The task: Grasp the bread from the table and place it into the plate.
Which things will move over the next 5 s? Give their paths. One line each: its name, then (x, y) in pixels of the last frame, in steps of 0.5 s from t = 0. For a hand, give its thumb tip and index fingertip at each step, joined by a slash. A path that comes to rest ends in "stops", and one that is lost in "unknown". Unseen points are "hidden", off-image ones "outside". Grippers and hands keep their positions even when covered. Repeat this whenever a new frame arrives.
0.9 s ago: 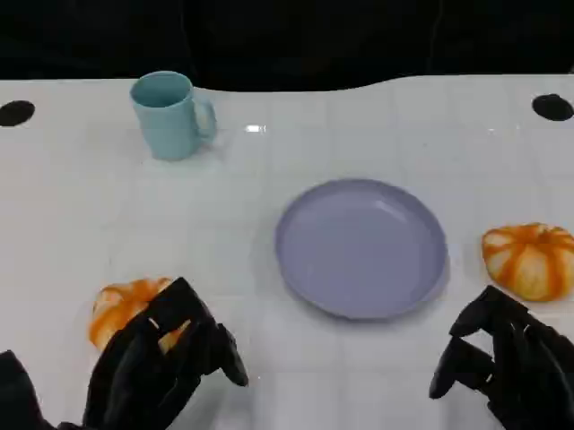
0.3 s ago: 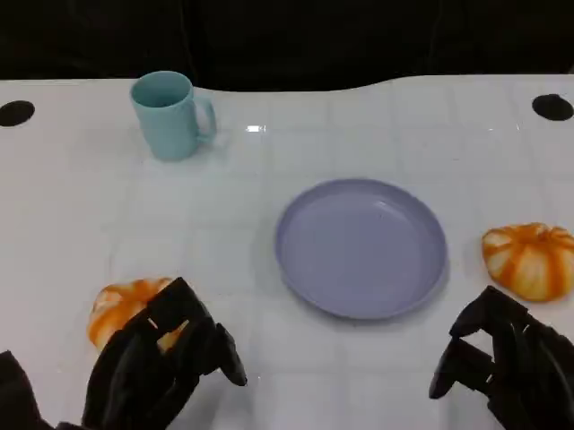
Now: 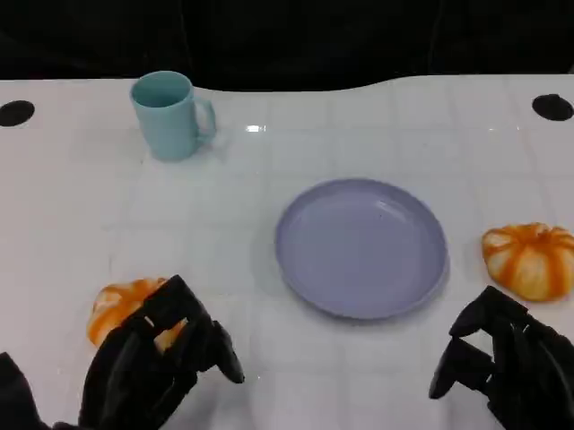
orange striped bread bun: (143, 321) (143, 321) (143, 321) (143, 321) (143, 321) (143, 321) (146, 319) (149, 317) (153, 314) (157, 306) (174, 280)
left black robot hand: (240, 382)/(213, 340) (254, 346)/(250, 288) (241, 353)/(247, 260) (205, 356)/(224, 250) (188, 363)/(209, 258) (172, 370)/(194, 266) (170, 359)/(192, 272) (167, 349)/(190, 278) (167, 341)/(186, 285) (171, 336)/(182, 284) (186, 311)/(198, 257)

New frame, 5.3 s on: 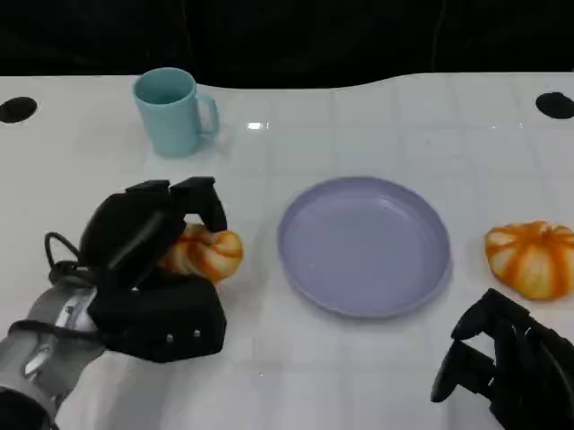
orange striped bread bun: (196, 254) (249, 224) (303, 212) (334, 220) (351, 235) (367, 249) (367, 249) (366, 249) (364, 249) stops
left black robot hand: (203, 283)/(219, 230) (251, 252)/(273, 201) (302, 240)/(329, 190) (328, 243)/(360, 185) (337, 249)/(374, 176) (345, 254)/(388, 168) (350, 256)/(383, 159) (348, 258)/(375, 158) (323, 260)/(352, 178) (302, 287)/(313, 230) (275, 345)/(253, 293)
right black robot hand: (435, 400)/(454, 338) (434, 402)/(452, 340) (432, 407)/(450, 343) (430, 409)/(448, 344) (428, 409)/(445, 344) (426, 408)/(443, 343) (428, 408)/(446, 343) (429, 408)/(448, 343) stops

